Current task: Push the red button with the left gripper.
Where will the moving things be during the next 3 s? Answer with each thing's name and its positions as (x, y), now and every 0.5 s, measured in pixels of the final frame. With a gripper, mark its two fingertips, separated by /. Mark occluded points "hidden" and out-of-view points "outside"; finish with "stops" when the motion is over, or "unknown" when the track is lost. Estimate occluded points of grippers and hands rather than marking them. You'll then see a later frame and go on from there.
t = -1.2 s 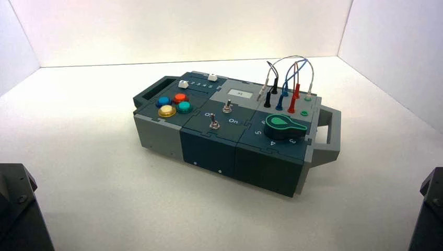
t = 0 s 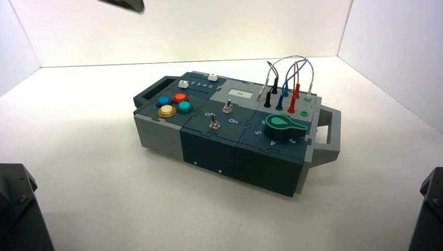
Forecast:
robot's left gripper: (137, 9)/(137, 9) (155, 54)/(155, 54) (170, 80)/(170, 80) (173, 89)/(173, 89) (180, 89)/(180, 89) (182, 96)/(182, 96) (184, 95)/(184, 95)

